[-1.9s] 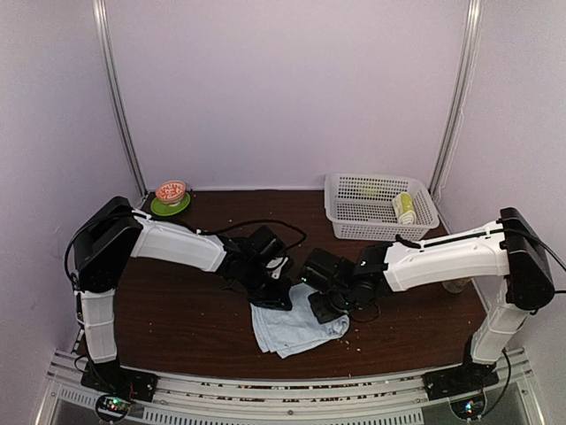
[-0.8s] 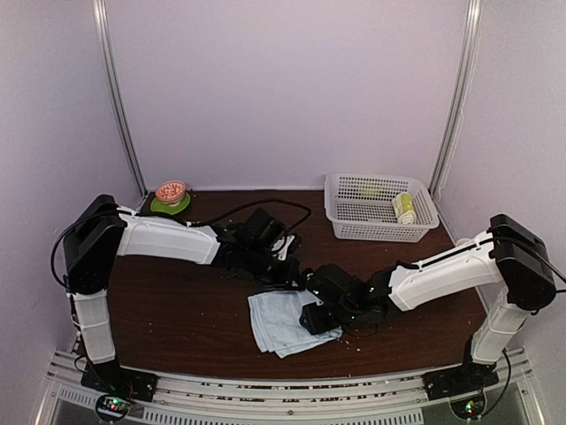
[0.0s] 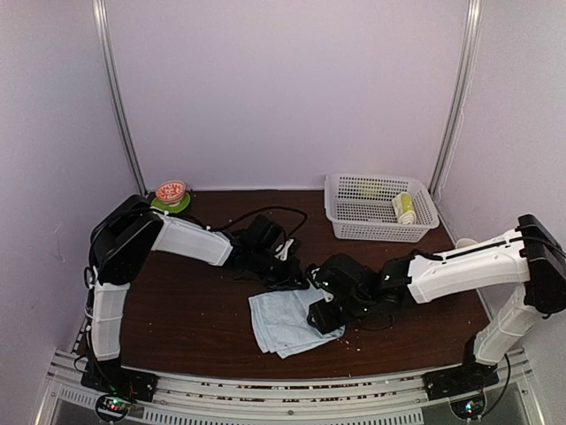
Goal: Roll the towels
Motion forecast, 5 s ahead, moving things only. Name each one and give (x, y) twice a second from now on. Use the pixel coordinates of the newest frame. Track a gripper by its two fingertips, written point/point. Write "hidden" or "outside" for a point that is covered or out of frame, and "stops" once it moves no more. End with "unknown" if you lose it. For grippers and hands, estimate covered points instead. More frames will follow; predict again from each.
robot's left gripper: (308, 287)/(308, 287) (308, 287)/(308, 287) (307, 288)/(307, 288) (307, 288)/(307, 288) (305, 291)/(305, 291) (304, 291)/(304, 291) (303, 293)/(303, 293) (285, 291)/(287, 291) (278, 301)/(278, 301) (279, 306)/(279, 306) (279, 305)/(279, 305)
robot's right gripper: (309, 320)/(323, 314) (322, 333)/(328, 329) (322, 321)/(338, 312) (328, 313)/(343, 313) (315, 310)/(330, 314) (319, 303)/(333, 312) (317, 314)/(318, 315) (325, 303)/(327, 303) (321, 307)/(323, 306) (316, 310)/(322, 308) (302, 309)/(314, 304)

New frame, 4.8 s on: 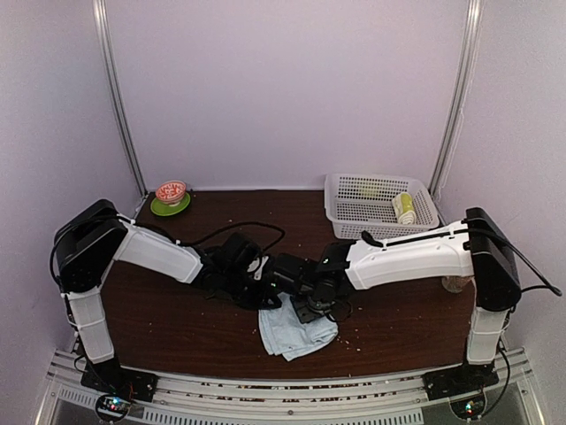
light blue towel: (295, 324) (293, 325) (284, 327) (276, 329) (272, 330) (269, 331) (267, 332) (269, 333) (269, 333) (267, 334) (265, 335)
robot's left gripper: (279, 305)/(279, 305) (279, 305)/(279, 305) (264, 309)/(264, 309) (258, 314)/(258, 314) (263, 313)/(263, 313) (253, 316)/(253, 316) (251, 296)/(251, 296) (265, 297)/(265, 297) (266, 305)/(266, 305) (260, 307)/(260, 307) (253, 313)/(253, 313)
robot's right gripper: (307, 310)/(318, 306) (291, 314)/(305, 310) (276, 322)/(295, 316) (269, 325)/(288, 318) (259, 327)/(278, 319) (253, 333)/(272, 325) (249, 333)/(267, 326) (251, 334)/(269, 327) (254, 334)/(273, 325) (270, 327)/(277, 324) (265, 357)/(269, 353)

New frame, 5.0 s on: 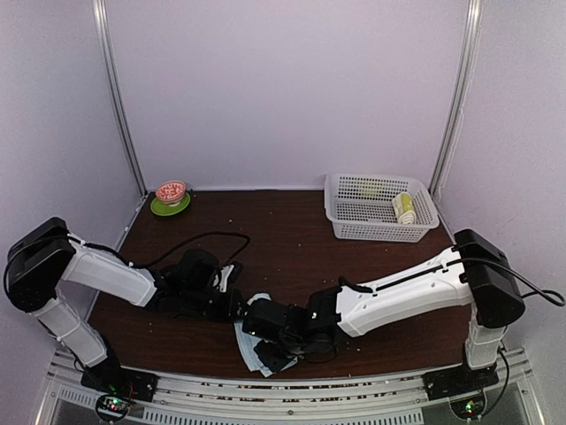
light blue towel: (264, 335) (264, 335) (264, 335) (264, 335) (266, 333) (279, 328) (307, 324) stops
robot's left gripper: (252, 313)/(252, 313) (244, 305)/(244, 305) (257, 310)/(257, 310) (254, 312)/(254, 312) (254, 313)/(254, 313) (242, 321)/(242, 321) (264, 294)/(264, 294) (291, 299)/(291, 299) (299, 302)/(299, 302) stops
robot's right gripper: (264, 357)/(269, 354) (264, 357)/(269, 354) (258, 362)/(272, 350) (276, 326)/(294, 322) (264, 336)/(276, 337) (296, 322)/(299, 321) (317, 321)/(320, 319) (314, 321)/(317, 319) (306, 323)/(320, 315) (306, 310)/(319, 303) (308, 352)/(311, 350)

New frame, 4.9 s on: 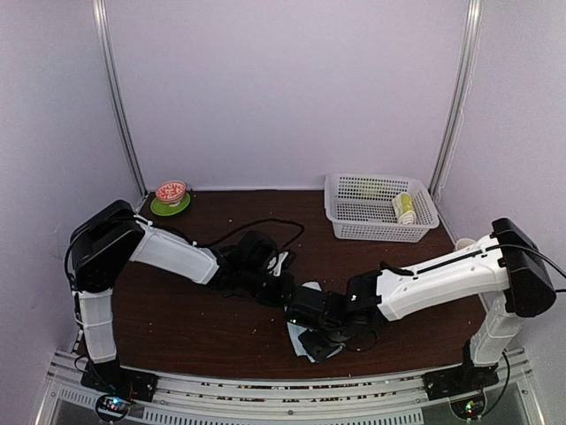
light blue towel: (311, 322) (311, 322) (311, 322) (308, 323) (303, 322) (346, 225) (369, 173) (364, 175) (366, 193) (373, 198) (379, 204)
robot's left gripper: (302, 301)/(302, 301) (302, 301)/(302, 301) (302, 301)/(302, 301) (301, 302)/(301, 302) (289, 298)/(289, 298) (252, 263)/(252, 263) (236, 283)/(236, 283) (240, 282)/(240, 282) (242, 287)/(242, 287) (242, 290)/(242, 290) (243, 292)/(243, 292)
robot's right gripper: (312, 347)/(314, 345) (296, 347)/(315, 334) (316, 312)/(338, 312) (299, 319)/(318, 324) (303, 322)/(306, 323) (345, 220)/(349, 220) (369, 166)/(372, 166) (365, 171)/(368, 172) (364, 193)/(367, 194) (378, 200)/(381, 200) (378, 206)/(396, 208)

